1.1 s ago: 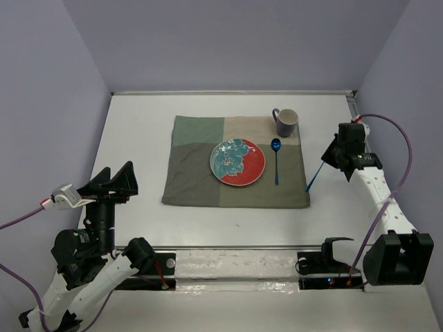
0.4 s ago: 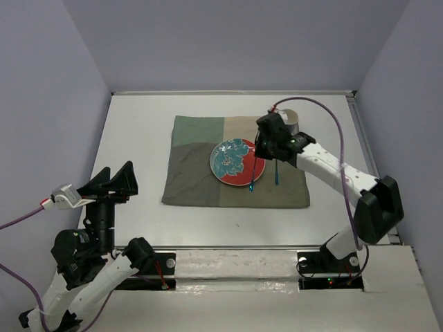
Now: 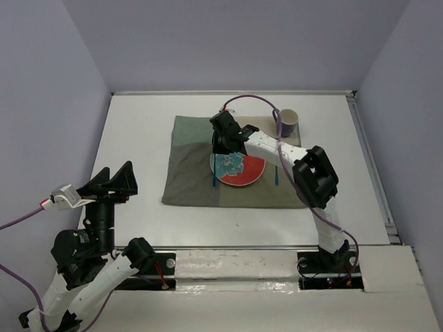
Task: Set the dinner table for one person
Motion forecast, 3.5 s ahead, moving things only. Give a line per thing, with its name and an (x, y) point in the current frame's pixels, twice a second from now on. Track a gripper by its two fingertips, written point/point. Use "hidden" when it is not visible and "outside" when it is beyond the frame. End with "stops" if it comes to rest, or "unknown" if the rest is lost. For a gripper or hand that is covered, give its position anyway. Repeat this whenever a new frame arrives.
blue metallic fork: (215, 159) (199, 161) stops
robot's left gripper: (107, 166)/(128, 160) (108, 166)/(129, 161) (108, 166)/(129, 161) (108, 166)/(129, 161) (108, 166)/(130, 161) (108, 166)/(130, 161) (125, 160)/(151, 155) (144, 153)/(171, 150)
robot's right gripper: (216, 150)/(216, 150) (199, 154)/(199, 154) (196, 157)/(196, 157) (198, 155)/(198, 155) (195, 153)/(202, 154) (193, 147)/(212, 149) (232, 135)/(253, 130) (286, 139)/(310, 135)

